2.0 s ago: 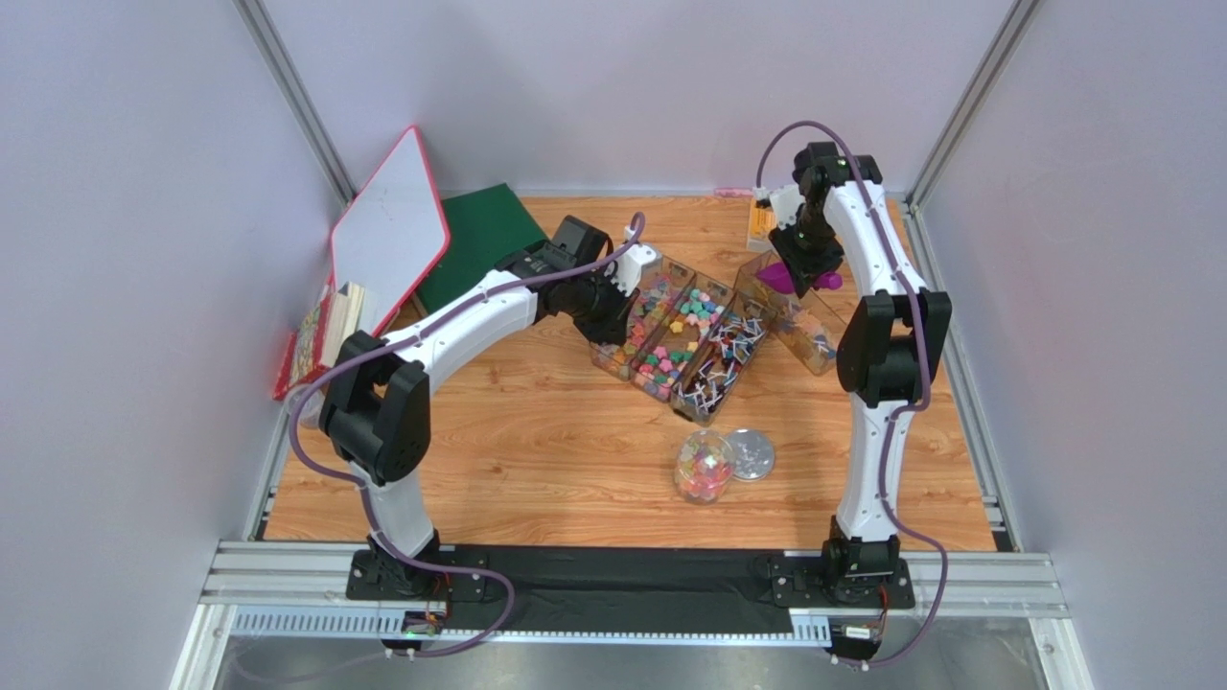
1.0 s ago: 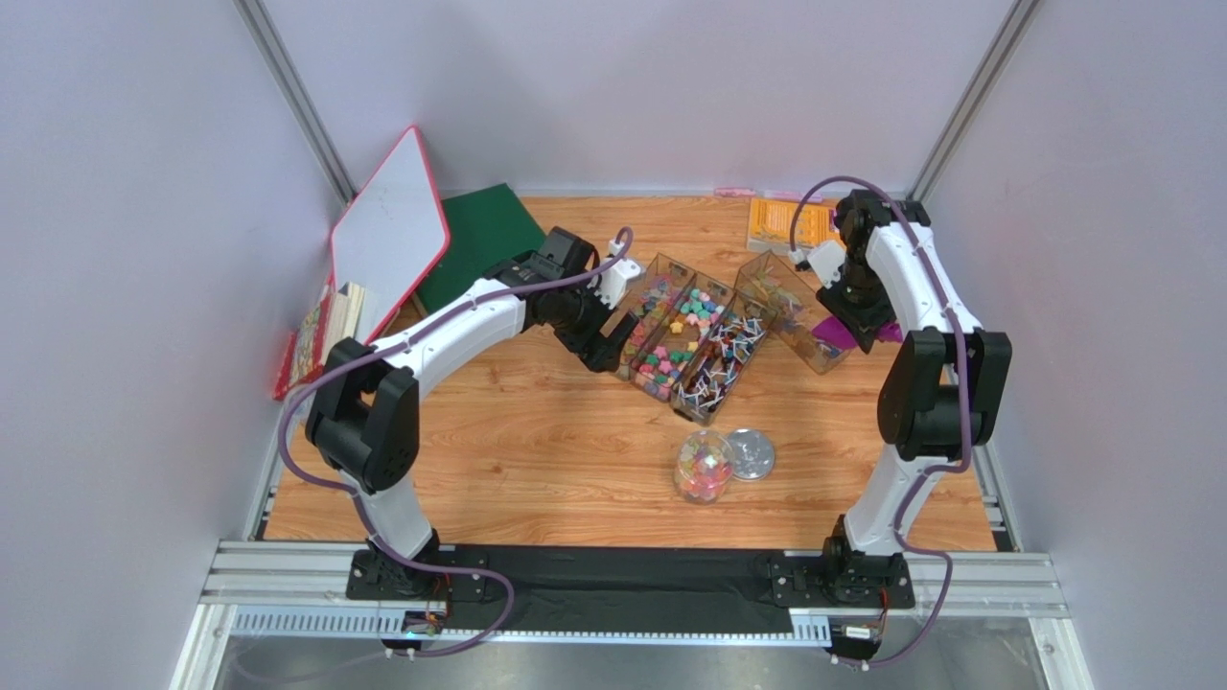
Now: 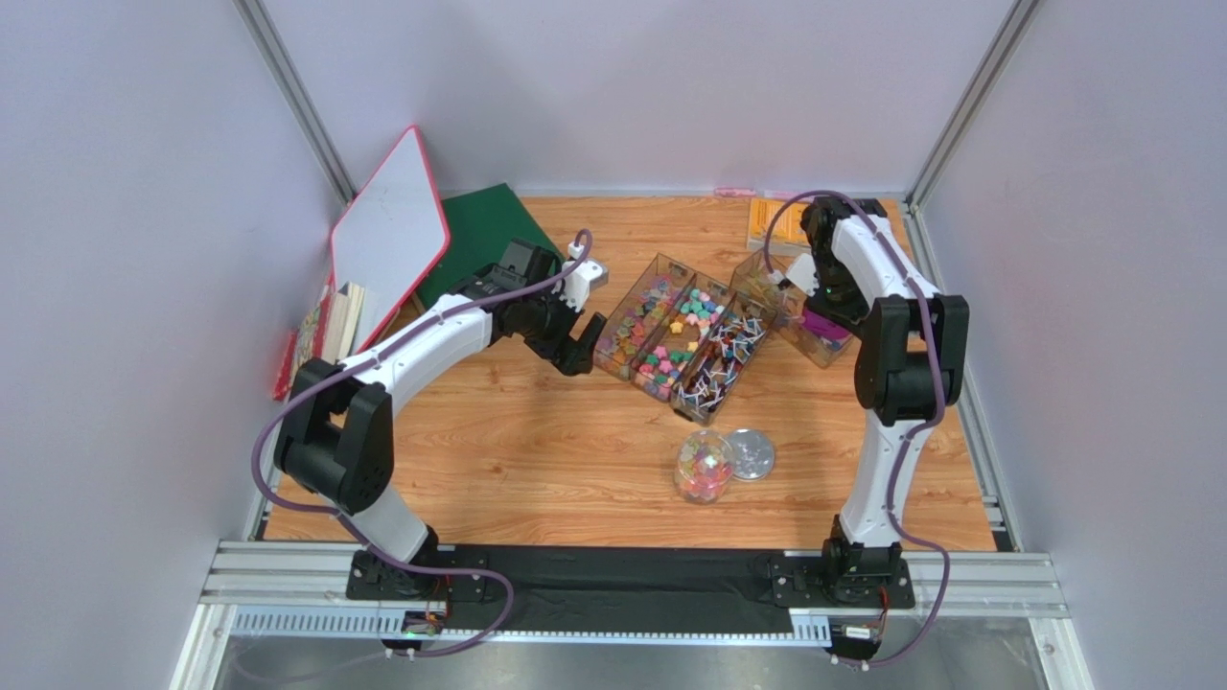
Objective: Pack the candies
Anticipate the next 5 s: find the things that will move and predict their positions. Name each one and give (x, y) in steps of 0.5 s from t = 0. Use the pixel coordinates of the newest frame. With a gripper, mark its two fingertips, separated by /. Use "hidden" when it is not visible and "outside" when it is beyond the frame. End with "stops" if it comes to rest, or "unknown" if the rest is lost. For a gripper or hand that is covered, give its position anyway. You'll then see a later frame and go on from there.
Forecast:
purple scoop: (836, 326) (806, 310) (784, 296) (760, 283) (752, 277) (756, 275) (748, 278) (748, 281) (744, 282) (759, 283) (771, 305)
three-compartment candy tray: (681, 337) (681, 337) (679, 337) (671, 340) (668, 343) (667, 345) (667, 354) stops
single clear candy bin: (792, 310) (787, 307) (779, 301) (756, 287) (748, 284) (745, 284) (742, 286) (742, 286) (742, 289) stops
robot's left gripper: (558, 342)/(591, 369) (554, 340)/(587, 366) (549, 337)/(583, 363) (542, 339)/(577, 364) (520, 333)/(557, 358) (515, 315)/(551, 344) (524, 280)/(557, 312) (526, 275)/(559, 307) (524, 275)/(555, 308) (523, 260)/(554, 294) (531, 247)/(569, 284)
robot's right gripper: (873, 340)/(879, 331) (836, 327)/(841, 319) (827, 315)/(831, 307) (802, 288)/(804, 278) (792, 288)/(793, 278) (786, 289)/(786, 280) (776, 295)/(776, 286) (772, 303)/(774, 295) (766, 305)/(767, 297) (777, 307)/(779, 299) (798, 322)/(800, 312)

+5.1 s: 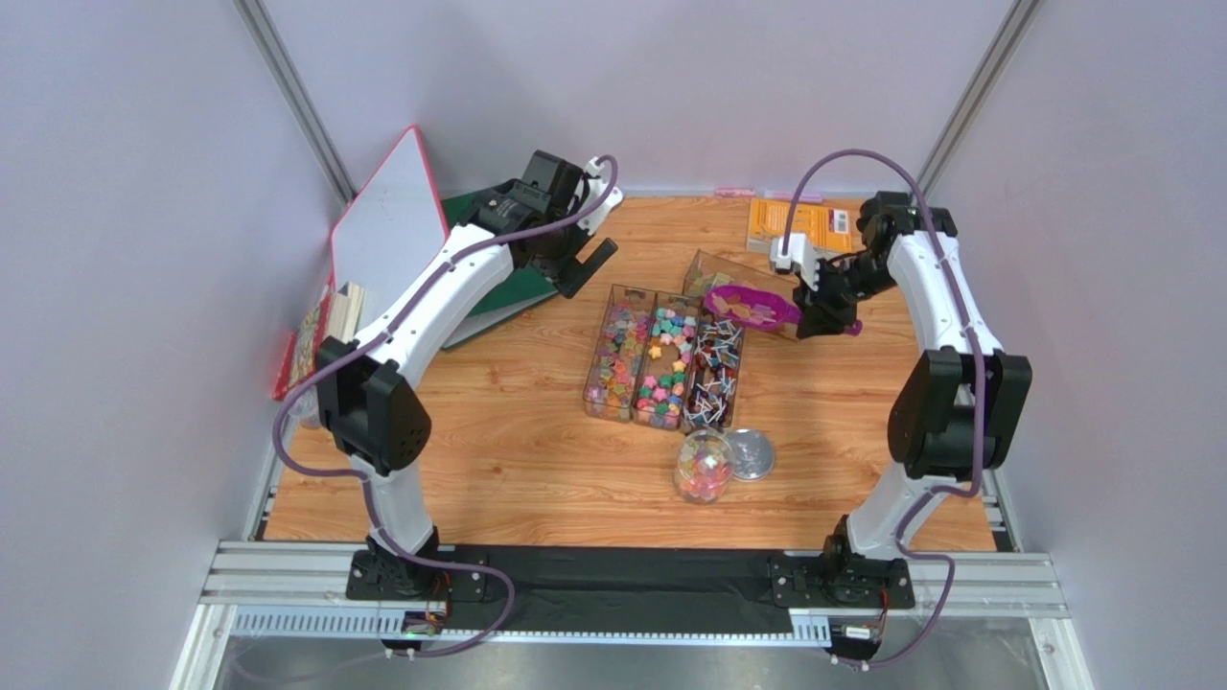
purple scoop: (773, 309) (778, 360) (767, 419) (771, 433) (769, 432) (764, 433) (761, 430) (748, 378) (717, 302) (705, 306) (700, 319)
robot's left gripper: (534, 246)/(574, 283) (529, 264)/(569, 301) (523, 274)/(564, 310) (518, 274)/(560, 309) (514, 271)/(559, 305) (512, 274)/(556, 307) (508, 268)/(554, 302) (521, 264)/(564, 296) (614, 264)/(642, 278) (642, 279)/(651, 282) (646, 300)/(646, 300)
robot's right gripper: (802, 332)/(803, 322) (817, 376)/(816, 364) (816, 423)/(813, 409) (827, 428)/(824, 415) (829, 417)/(825, 404) (826, 411)/(821, 397) (827, 406)/(822, 393) (827, 367)/(827, 354) (762, 319)/(764, 305) (744, 322)/(747, 309) (738, 332)/(741, 319)

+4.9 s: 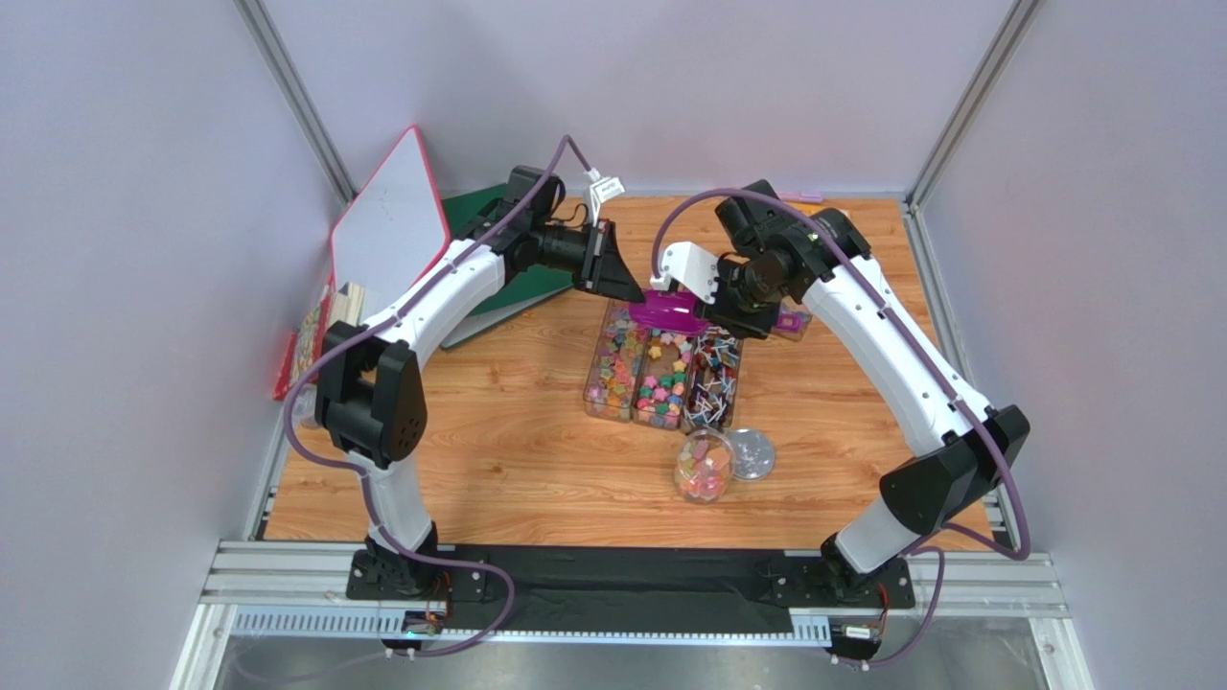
purple scoop: (702, 316) (689, 332) (686, 332) (703, 316) (754, 266) (802, 265) (805, 281) (774, 280) (747, 275) (736, 273) (723, 276)
single clear candy bin: (750, 293) (750, 293) (750, 293) (750, 293) (750, 293) (750, 293) (748, 291) (744, 286) (725, 280) (711, 280) (701, 283)
robot's left gripper: (646, 300)/(646, 300) (635, 313)/(635, 313) (630, 313)/(630, 313) (629, 314)/(629, 314) (602, 277)/(618, 286) (579, 285)/(599, 297) (580, 284)/(600, 296) (576, 301)/(596, 312) (565, 295)/(586, 306) (557, 294)/(578, 306) (555, 282)/(577, 295)
robot's right gripper: (739, 331)/(741, 319) (734, 363)/(738, 346) (744, 363)/(751, 343) (735, 362)/(738, 352) (782, 291)/(787, 281) (859, 283)/(863, 273) (863, 289)/(866, 279) (820, 276)/(821, 266) (796, 267)/(796, 258) (788, 256)/(785, 247) (769, 266)/(767, 257)

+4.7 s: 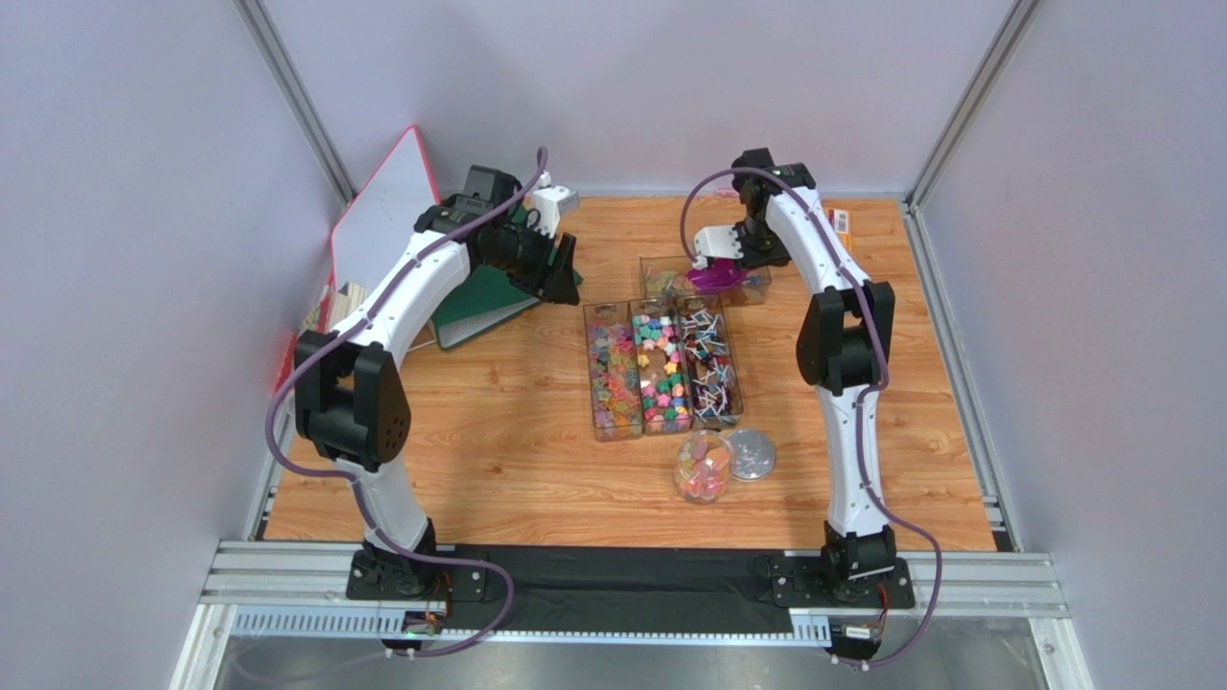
purple scoop: (732, 274) (715, 278) (702, 280) (698, 285) (695, 292) (704, 288) (720, 315) (747, 371) (766, 415) (778, 420) (772, 425)
robot's left gripper: (557, 289)/(579, 301) (558, 283)/(580, 298) (556, 288)/(579, 303) (551, 290)/(573, 306) (538, 287)/(560, 305) (534, 281)/(556, 299) (526, 271)/(560, 301) (518, 286)/(553, 320) (493, 285)/(533, 320) (482, 287)/(525, 321) (479, 285)/(522, 319)
robot's right gripper: (785, 262)/(782, 253) (763, 268)/(760, 258) (750, 279)/(748, 270) (748, 287)/(748, 278) (739, 303)/(738, 294) (752, 296)/(752, 287) (774, 324)/(774, 313) (817, 379)/(815, 366) (836, 403)/(832, 390) (847, 404)/(841, 391) (836, 400)/(829, 388)

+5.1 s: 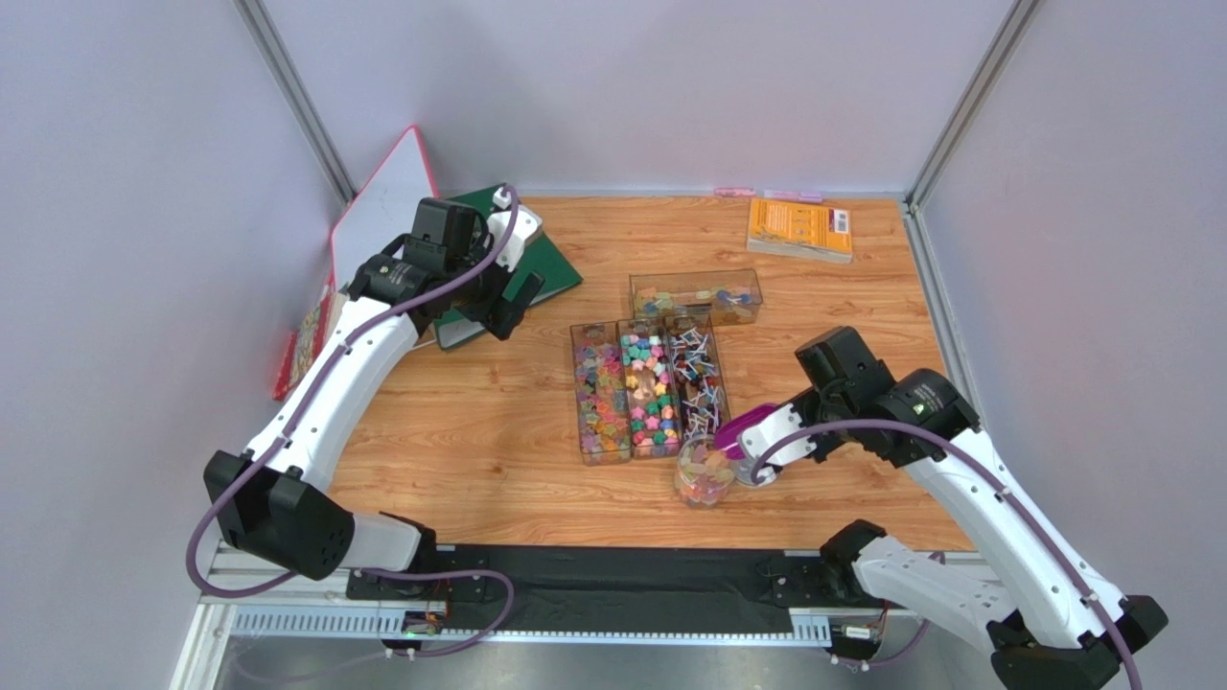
purple scoop: (771, 426) (805, 393) (845, 357) (842, 336) (836, 339) (827, 336) (822, 339) stops
three-compartment candy tray: (650, 389) (650, 389) (650, 389) (650, 389) (646, 384) (642, 354) (645, 342) stops
single clear candy bin: (694, 297) (694, 297) (694, 297) (694, 297) (698, 297) (712, 282) (718, 272) stops
robot's left gripper: (476, 284)/(520, 318) (475, 294)/(514, 323) (534, 416)/(534, 416) (577, 471)/(577, 471) (616, 463)/(616, 463) (651, 428)/(651, 428) (651, 391)/(660, 411) (629, 375)/(642, 406) (615, 362)/(630, 391) stops
robot's right gripper: (835, 400)/(828, 389) (872, 410)/(875, 398) (870, 387)/(880, 384) (858, 377)/(869, 375) (845, 377)/(872, 373) (805, 477)/(822, 431) (783, 479)/(783, 424) (765, 480)/(756, 428) (760, 480)/(747, 427) stops

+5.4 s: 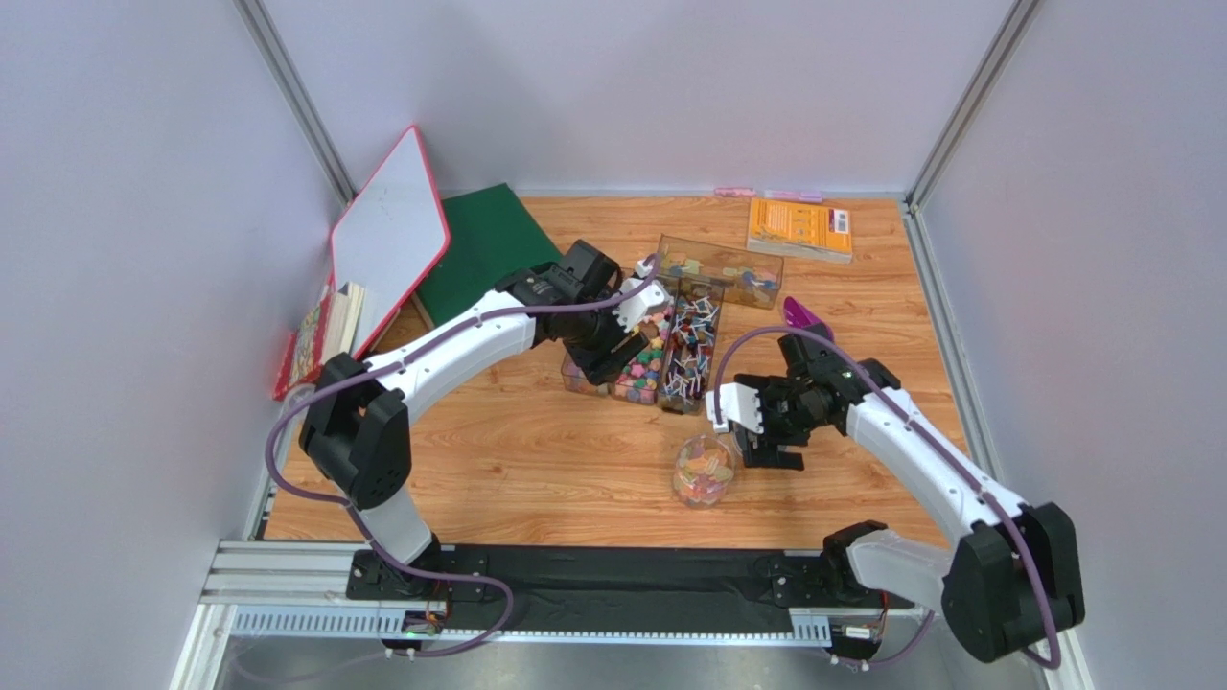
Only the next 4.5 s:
round silver lid: (761, 437) (735, 435) (712, 452) (704, 458) (704, 458) (704, 458) (704, 458) (704, 458) (710, 461) (720, 461)
robot's left gripper: (596, 348)/(616, 381) (531, 334)/(565, 365) (521, 340)/(555, 376) (518, 348)/(552, 384) (518, 385)/(550, 420) (534, 390)/(562, 425) (539, 398)/(563, 438) (594, 463)/(603, 518) (644, 463)/(651, 516) (707, 458)/(714, 510)
robot's right gripper: (762, 461)/(756, 412) (743, 452)/(729, 399) (722, 485)/(703, 436) (714, 485)/(695, 435) (723, 483)/(704, 424) (703, 444)/(703, 444) (707, 449)/(707, 449) (726, 424)/(748, 362) (760, 438)/(792, 381) (780, 453)/(800, 404)

